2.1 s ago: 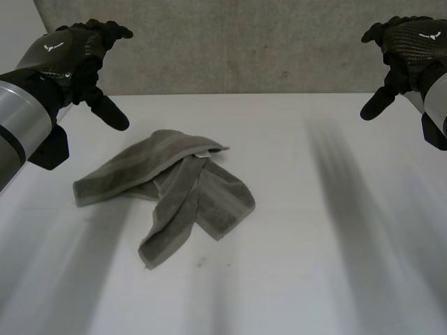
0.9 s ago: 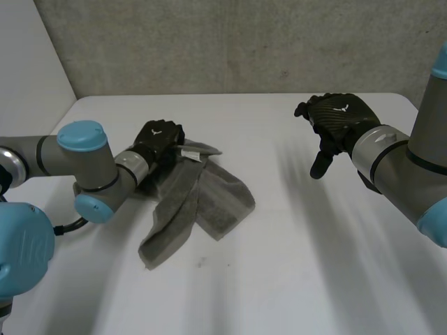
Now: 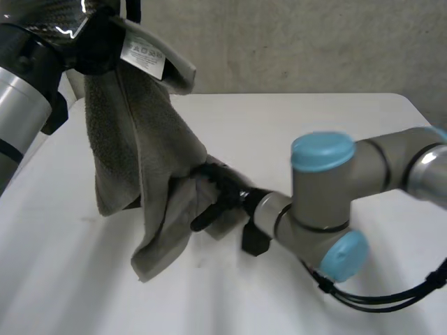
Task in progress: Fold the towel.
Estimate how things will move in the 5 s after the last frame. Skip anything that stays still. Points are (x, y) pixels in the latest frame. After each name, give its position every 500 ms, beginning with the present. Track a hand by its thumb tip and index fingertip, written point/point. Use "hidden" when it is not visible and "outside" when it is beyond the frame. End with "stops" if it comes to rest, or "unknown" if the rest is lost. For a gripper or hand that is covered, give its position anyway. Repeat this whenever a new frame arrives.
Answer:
gray towel: (154, 144) (142, 154) (192, 173) (242, 193) (239, 110) (228, 97) (236, 174) (237, 180) stops
left robot hand: (116, 33)/(133, 20) (115, 22)/(133, 8) (136, 92)/(150, 78) (157, 161)/(167, 147) outside outside (140, 195)/(142, 136) (141, 221)/(167, 172) (161, 231)/(180, 196) (159, 221)/(170, 196) (141, 217)/(150, 199)
right robot hand: (194, 227)/(191, 172) (133, 253)/(145, 206) (213, 224)/(214, 191) (293, 195)/(282, 176) outside outside (306, 218)/(275, 182) (315, 233)/(291, 189) (316, 243)/(294, 198) (317, 247)/(294, 202) (318, 248)/(294, 202)

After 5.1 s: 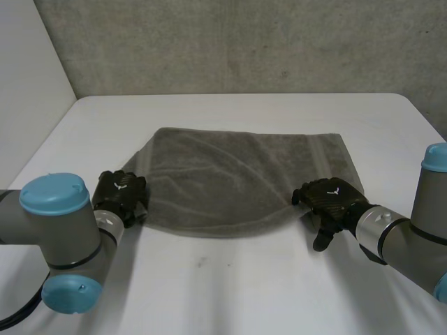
gray towel: (235, 181) (237, 179) (240, 176) (239, 177) (236, 177) (243, 194) (250, 211) (251, 174) (238, 100) (238, 131) (241, 180)
left robot hand: (137, 216)/(145, 200) (126, 191)/(132, 177) (111, 169)/(115, 155) (107, 172)/(112, 158) (107, 179)/(113, 166) (109, 207)/(116, 194) (111, 235)/(119, 222) (119, 160)/(128, 148) (124, 123)/(131, 114) (123, 149)/(131, 139) (119, 171)/(128, 161)
right robot hand: (318, 248)/(294, 202) (328, 243)/(306, 196) (352, 242)/(336, 199) (335, 253)/(314, 211) (322, 226)/(308, 194) (354, 237)/(341, 214) (387, 248)/(373, 235) (387, 157)/(374, 145) (360, 111)/(347, 99) (361, 142)/(348, 131) (370, 172)/(357, 162)

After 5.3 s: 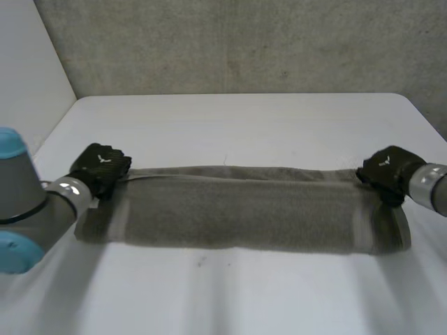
gray towel: (243, 209) (240, 202) (239, 197) (239, 197) (243, 197) (250, 200) (256, 204) (261, 209) (264, 210) (250, 212) (233, 214)
left robot hand: (116, 185)/(126, 174) (120, 183)/(135, 154) (122, 181)/(137, 136) (120, 181)/(127, 120) (118, 185)/(123, 118) (123, 188)/(129, 121) (131, 187)/(138, 119) (138, 187)/(147, 118) (196, 225)/(214, 163) (191, 205)/(206, 138) (170, 172)/(178, 96)
right robot hand: (376, 190)/(362, 180) (365, 178)/(348, 151) (363, 184)/(344, 146) (374, 216)/(358, 176) (388, 219)/(377, 194) (357, 213)/(343, 192) (294, 212)/(271, 182) (232, 212)/(198, 172) (325, 228)/(310, 206) (299, 224)/(279, 187) (242, 214)/(213, 154)

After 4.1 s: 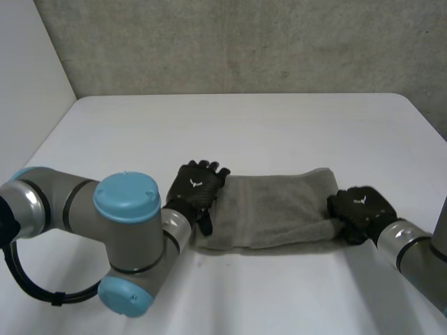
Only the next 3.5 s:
gray towel: (264, 211) (247, 212) (233, 214) (233, 215) (233, 213) (233, 213) (236, 216) (242, 220)
left robot hand: (207, 232)/(228, 172) (186, 199)/(200, 130) (177, 185)/(186, 113) (190, 215)/(202, 153) (127, 120)/(135, 34) (122, 122)/(129, 31) (123, 122)/(130, 30) (123, 120)/(129, 28)
right robot hand: (344, 231)/(332, 213) (287, 222)/(266, 180) (247, 219)/(220, 161) (282, 210)/(265, 154) (347, 101)/(344, 22) (347, 116)/(341, 41) (344, 123)/(337, 49) (344, 125)/(337, 51)
human hand: outside outside outside outside outside (283, 168)/(275, 167) (274, 176)/(272, 173) (295, 184)/(293, 177)

